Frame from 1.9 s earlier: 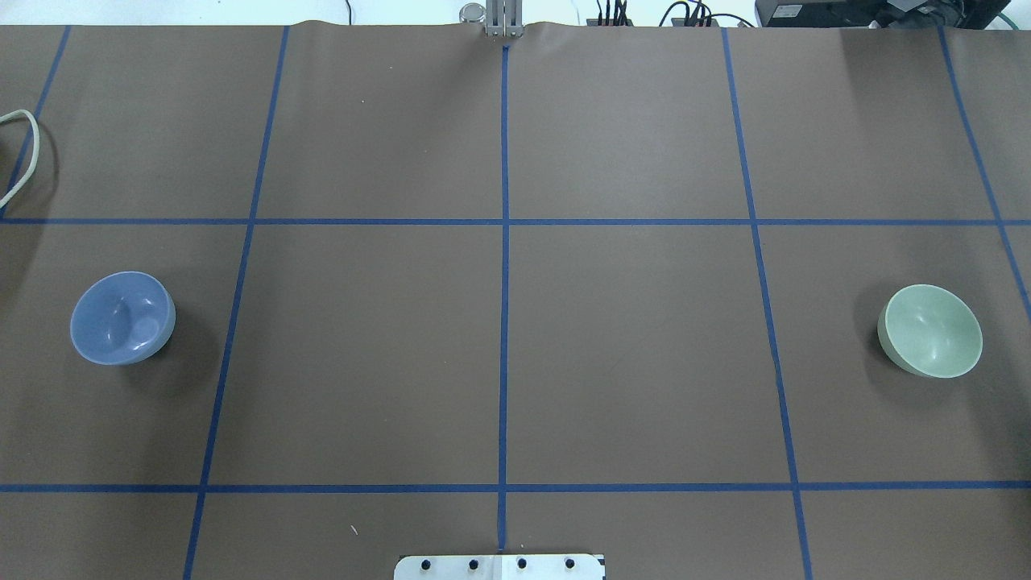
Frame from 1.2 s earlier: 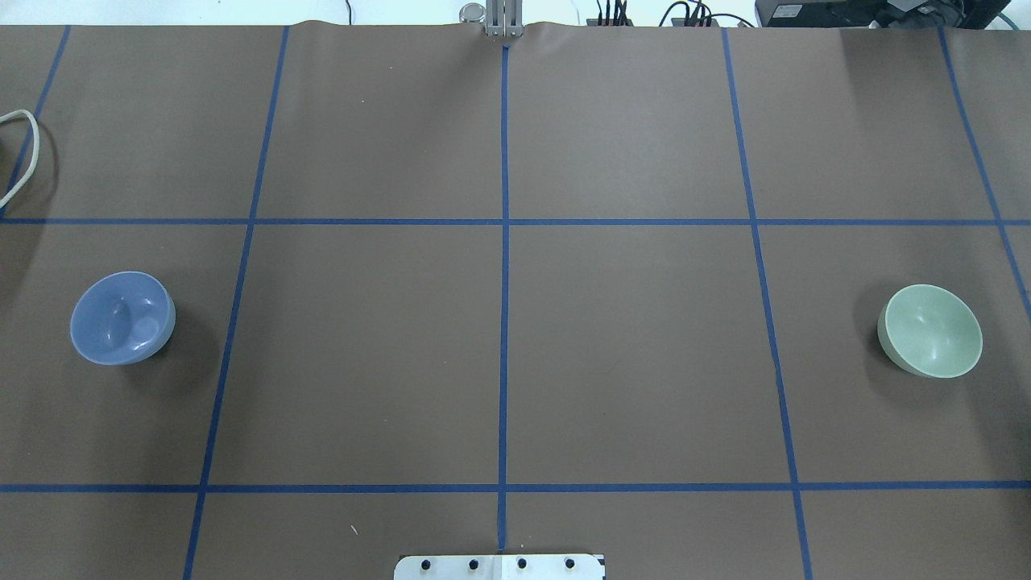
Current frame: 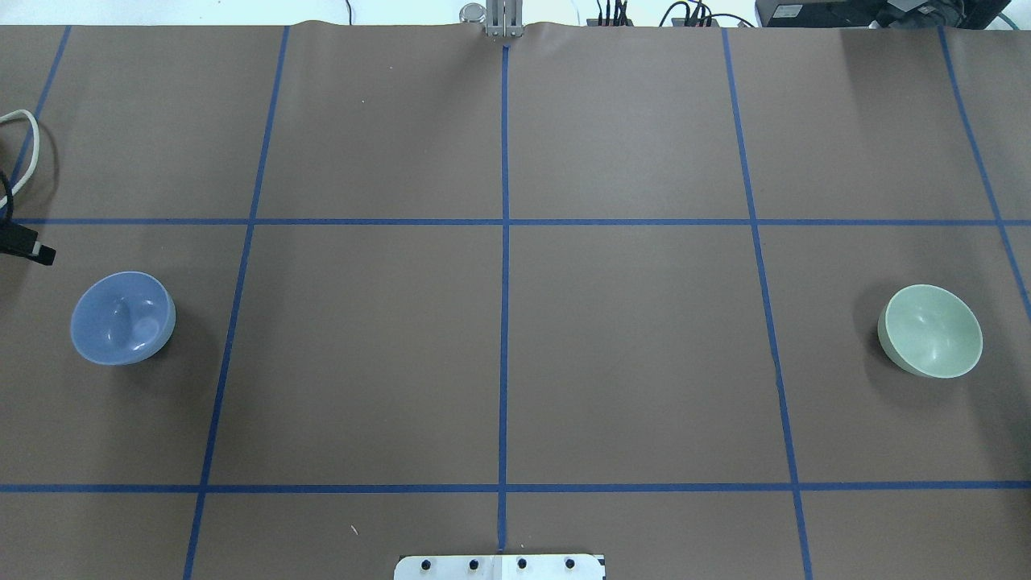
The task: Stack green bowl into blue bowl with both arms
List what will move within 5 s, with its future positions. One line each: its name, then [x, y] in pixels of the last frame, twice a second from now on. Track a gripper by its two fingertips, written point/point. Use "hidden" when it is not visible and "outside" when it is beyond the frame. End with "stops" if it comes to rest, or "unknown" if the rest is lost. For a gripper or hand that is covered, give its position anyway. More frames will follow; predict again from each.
blue bowl: [122, 319] [122, 319] [122, 319] [122, 319] [123, 319] [133, 316] [213, 278] [293, 241] [373, 220] [453, 246] [493, 270]
robot's left gripper: outside/[47, 257] [22, 290]/[70, 290] [51, 315]/[95, 315] [63, 320]/[93, 320] [73, 319]/[96, 319] [88, 314]/[97, 313] [125, 289]/[127, 289] [207, 239]/[209, 238] [337, 239]/[339, 238] [411, 260]/[413, 259] [453, 281]/[455, 281]

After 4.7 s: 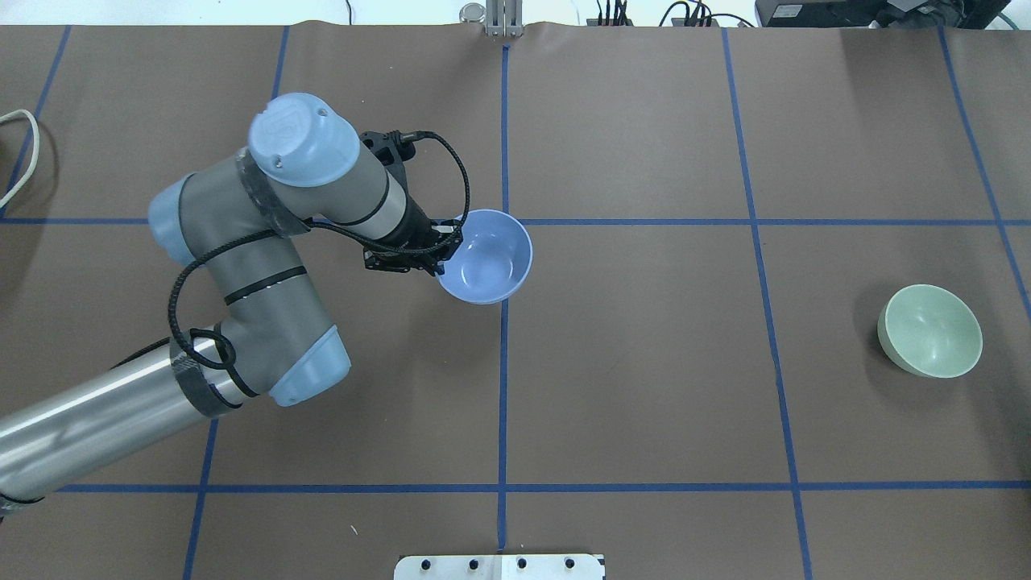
blue bowl: [485, 256] [498, 279] [509, 294] stops
robot's left gripper: [433, 266]/[435, 266] [456, 289]/[458, 288] [462, 299]/[466, 298] [436, 284]/[470, 280] [343, 213]/[398, 205] [214, 151]/[271, 152] [115, 136]/[171, 148] [96, 146]/[152, 158] stops
robot's right gripper: outside outside outside outside outside outside outside [1008, 329]/outside [983, 335]/[1010, 317] [967, 332]/[993, 313] [957, 323]/[975, 310]

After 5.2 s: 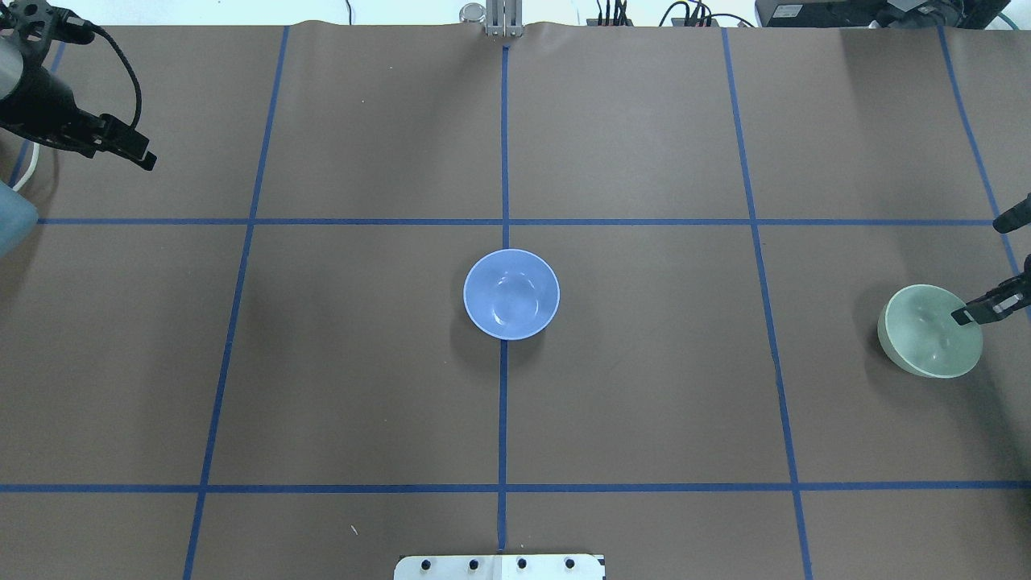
green bowl: [930, 332] [919, 325] [906, 319] [822, 286] [738, 254] [655, 236] [575, 250] [529, 270] [515, 285] stops
robot's right gripper: [954, 319]/[969, 309] [943, 307]/[945, 306] [935, 302]/[937, 301] [892, 268]/[894, 267] [782, 237]/[785, 236] [685, 227]/[688, 226] [611, 243]/[614, 243] [571, 268]/[574, 268] [557, 281]/[560, 281] stops

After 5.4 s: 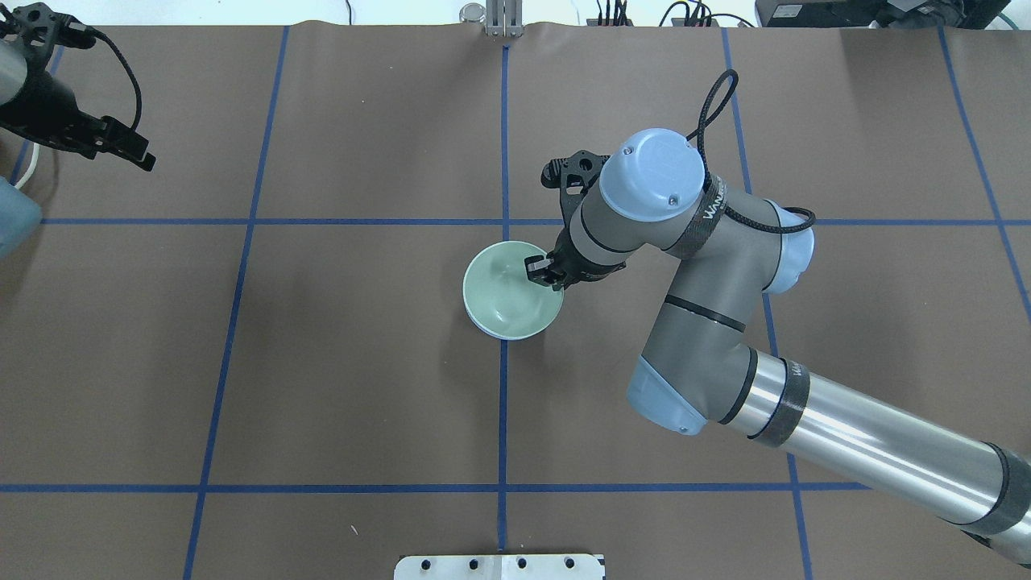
robot's left gripper: [95, 153]/[149, 164] [95, 153]/[148, 165] [94, 155]/[148, 166] [94, 155]/[147, 166] [94, 155]/[147, 166] [94, 155]/[147, 166] [96, 153]/[149, 164] [98, 149]/[151, 161] [60, 127]/[116, 141] outside/[17, 112] outside
robot's right gripper: [556, 285]/[559, 285] [552, 283]/[555, 283] [553, 280]/[556, 280] [554, 280]/[558, 279] [550, 279]/[559, 278] [535, 279]/[576, 274] [517, 267]/[575, 259] [528, 242]/[583, 234] [613, 188]/[668, 188] [719, 139]/[777, 143] [873, 135]/[951, 133]

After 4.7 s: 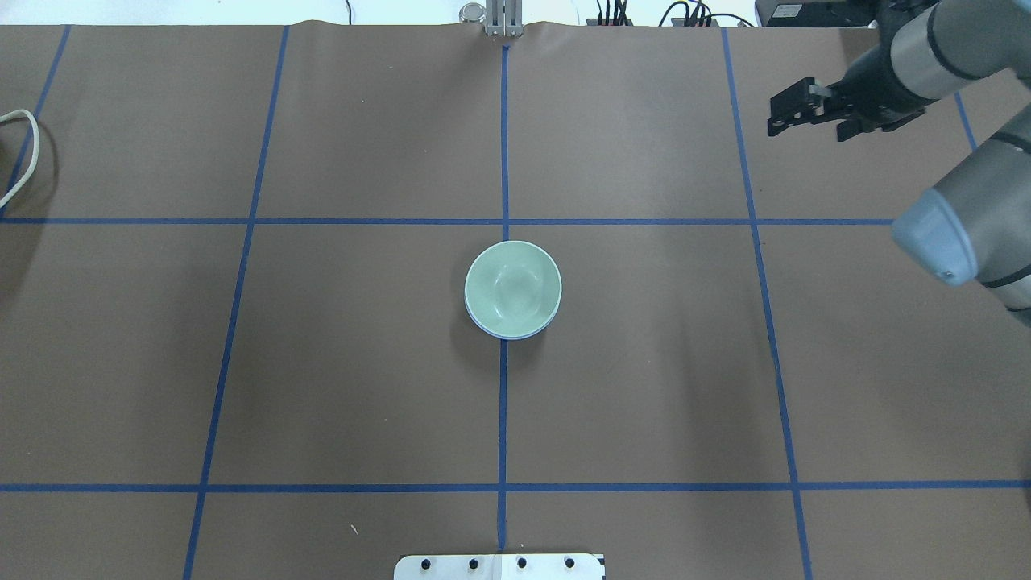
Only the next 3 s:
robot's right gripper: [771, 131]/[835, 135] [943, 158]/[1026, 153] outside outside outside outside outside

